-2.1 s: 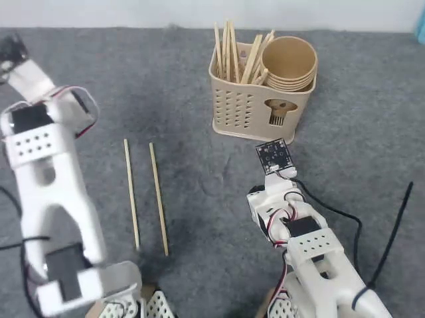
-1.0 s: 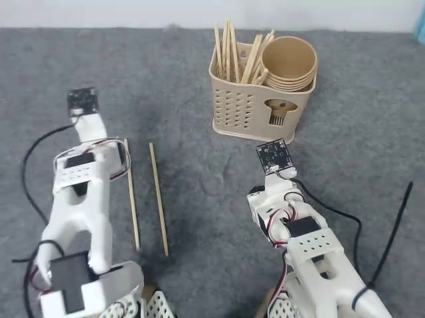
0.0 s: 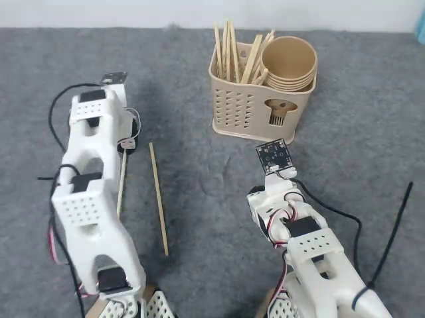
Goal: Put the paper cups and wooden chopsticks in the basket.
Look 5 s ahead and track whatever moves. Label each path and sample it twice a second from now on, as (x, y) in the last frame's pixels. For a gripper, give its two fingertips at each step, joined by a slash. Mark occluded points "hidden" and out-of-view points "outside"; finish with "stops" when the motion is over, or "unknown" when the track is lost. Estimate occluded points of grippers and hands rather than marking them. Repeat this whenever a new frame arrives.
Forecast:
wooden chopstick: (121, 192) (113, 193) (106, 200) (104, 197) (105, 194) (104, 194) (103, 196) (102, 197) (104, 201) (106, 203) (106, 205)
wooden chopstick: (159, 199) (159, 199) (159, 199) (159, 199) (159, 199) (159, 199) (176, 198) (192, 197) (218, 155) (224, 65) (236, 53)
left gripper: (122, 148)/(129, 148) (114, 148)/(120, 148) (96, 154)/(102, 153) (79, 158)/(84, 155) (79, 157)/(84, 154) (78, 157)/(83, 154) (79, 157)/(84, 154) (80, 157)/(85, 154) (87, 158)/(92, 156) (90, 160)/(96, 158) (91, 161)/(97, 159)
right gripper: (255, 191)/(260, 189) (252, 177)/(258, 174) (203, 165)/(215, 159) (148, 164)/(167, 152) (147, 166)/(163, 155) (155, 161)/(161, 158) (159, 156)/(165, 153) (163, 151)/(169, 147) (197, 97)/(205, 94) (224, 17)/(232, 16) (237, 0)/(244, 0)

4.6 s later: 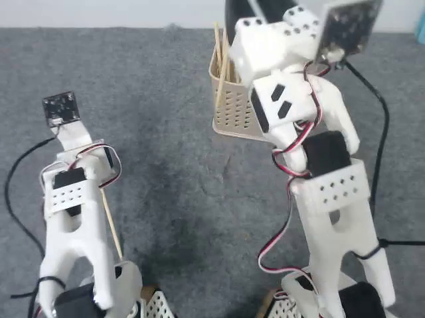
wooden chopstick: (106, 203) (106, 205) (106, 206) (106, 206) (104, 197) (103, 133) (132, 58) (181, 32) (211, 52) (242, 72) (242, 72)
wooden chopstick: (224, 45) (239, 55) (247, 72) stops
left gripper: (91, 160)/(97, 158) (91, 161)/(97, 159) (91, 162)/(97, 160) (91, 162)/(97, 160) (90, 153)/(96, 151) (95, 91)/(102, 90) (124, 25)/(133, 24) (158, 3)/(171, 4) (191, 10)/(212, 15) (223, 17)/(253, 26) (185, 26)/(194, 28)
right gripper: (228, 0)/(236, 0) (239, 0)/(246, 0) (255, 24)/(284, 22) (282, 100)/(309, 103) (275, 166)/(281, 166) (280, 158)/(284, 158) (279, 158)/(283, 158) (276, 159)/(281, 159) stops

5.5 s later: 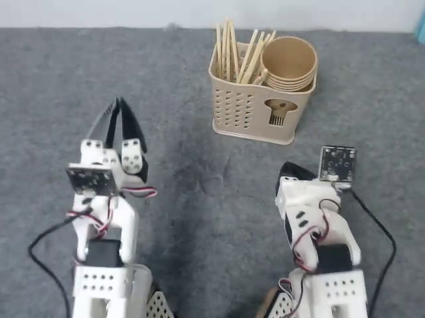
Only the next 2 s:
left gripper: (117, 98)/(122, 98) (118, 147)/(123, 147) (127, 193)/(133, 192) (130, 202)/(135, 201) (130, 202)/(135, 201)
right gripper: (286, 162)/(290, 162) (292, 179)/(296, 179) (295, 201)/(300, 200) (294, 217)/(299, 216) (294, 217)/(299, 216)

